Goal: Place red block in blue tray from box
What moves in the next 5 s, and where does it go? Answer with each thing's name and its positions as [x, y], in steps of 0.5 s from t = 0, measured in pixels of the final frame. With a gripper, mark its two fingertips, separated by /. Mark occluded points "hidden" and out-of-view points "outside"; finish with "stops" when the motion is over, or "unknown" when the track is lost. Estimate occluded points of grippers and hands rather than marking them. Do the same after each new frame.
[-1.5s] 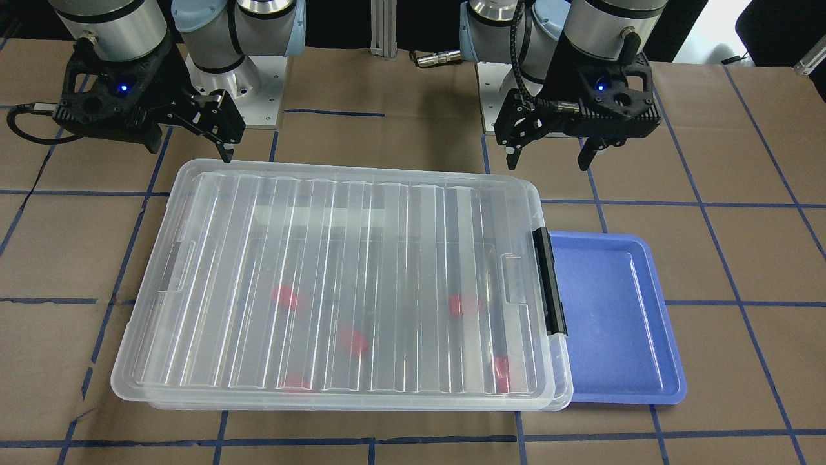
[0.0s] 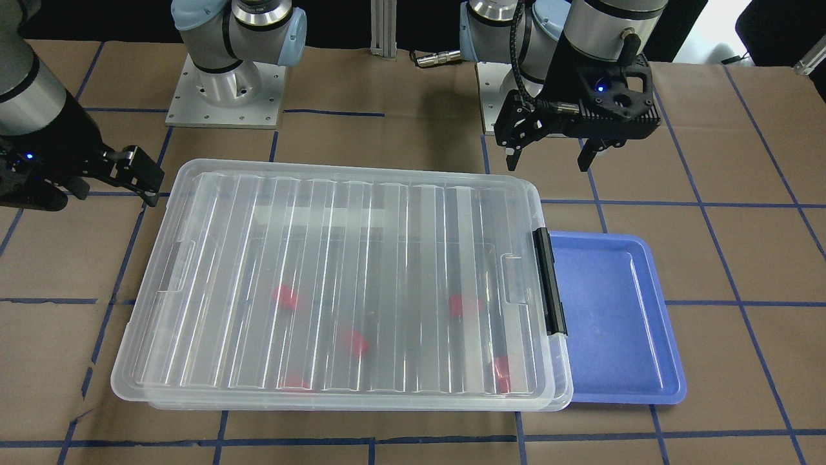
clear plastic box lid: [343, 284] [342, 284] [340, 284] [335, 284] [314, 284] [281, 283] [255, 282] [228, 282] [219, 282] stops
robot's left gripper: [578, 168]/[513, 167] [578, 167]/[513, 166] [578, 167]/[513, 166] [578, 168]/[513, 167] [578, 167]/[513, 166] [578, 168]/[513, 167] [578, 168]/[513, 167] [577, 170]/[512, 168] [570, 180]/[505, 172] [550, 202]/[498, 171] [526, 229]/[497, 188]
robot's right gripper: [156, 198]/[91, 191] [167, 229]/[108, 224] [179, 235]/[123, 231] [165, 235]/[110, 231] [147, 239]/[90, 235] [113, 238]/[53, 235] [80, 234]/[20, 231] [53, 229]/outside [44, 216]/outside [80, 174]/[13, 162] [184, 147]/[118, 133]

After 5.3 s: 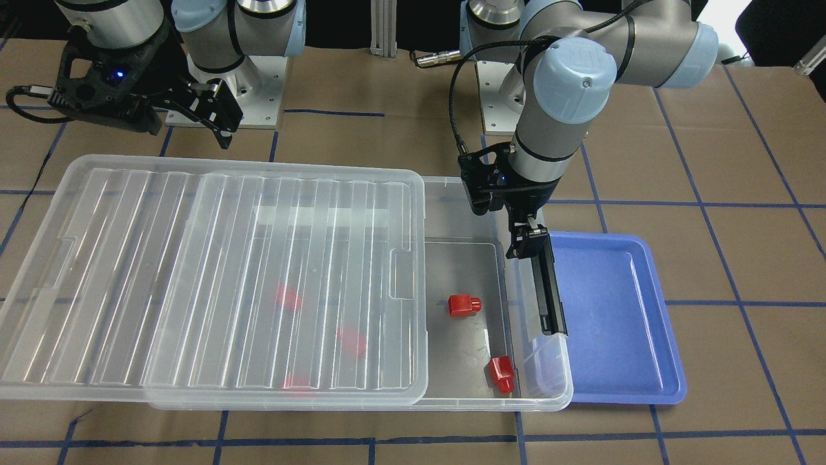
red block: [463, 305] [463, 305] [463, 305] [463, 305] [469, 295] [486, 265] [523, 259] [571, 265] [600, 272] [592, 280] [584, 289]
robot's left gripper: [511, 253]/[494, 210] [485, 288]/[476, 245] [470, 310]/[463, 267] [466, 322]/[459, 281] [465, 313]/[462, 295] [479, 283]/[475, 266] [550, 257]/[544, 238] [612, 265]/[605, 247] [598, 287]/[592, 270] [587, 297]/[583, 281] [585, 301]/[578, 276]
robot's right gripper: [224, 143]/[160, 130] [230, 144]/[166, 132] [231, 145]/[167, 132] [231, 145]/[167, 133] [231, 146]/[167, 133] [230, 146]/[166, 134] [181, 155]/[114, 146] [55, 185]/outside outside [13, 230]/outside [36, 233]/outside

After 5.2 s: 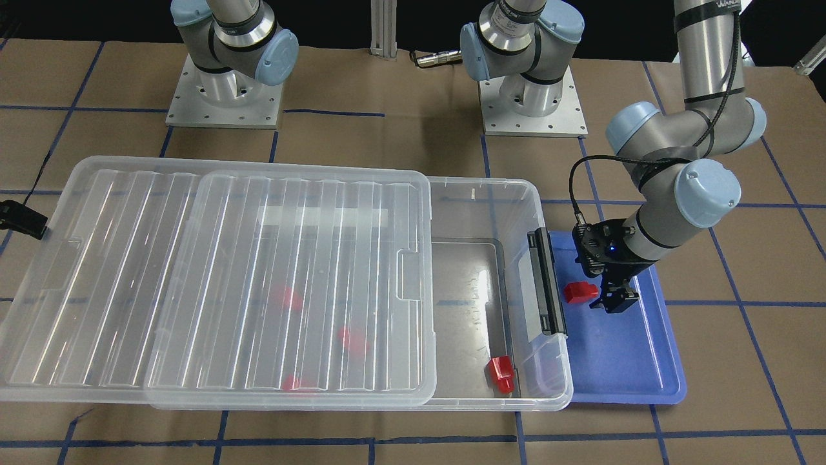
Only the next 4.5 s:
clear plastic box lid: [227, 283] [247, 283] [267, 284] [290, 284] [314, 284] [337, 285] [345, 285] stops
robot's left gripper: [590, 301]/[578, 265] [604, 266]/[585, 219] [611, 203]/[592, 150] [588, 185]/[555, 135] [589, 176]/[533, 145] [588, 165]/[526, 155] stops
robot's right gripper: [43, 235]/outside [58, 239]/[6, 229] [82, 241]/[32, 229] [114, 233]/[65, 220] [130, 234]/[81, 221] [156, 237]/[107, 222] [155, 242]/[104, 227] [138, 235]/[76, 222] [200, 188]/[131, 178] [235, 159]/[169, 151]

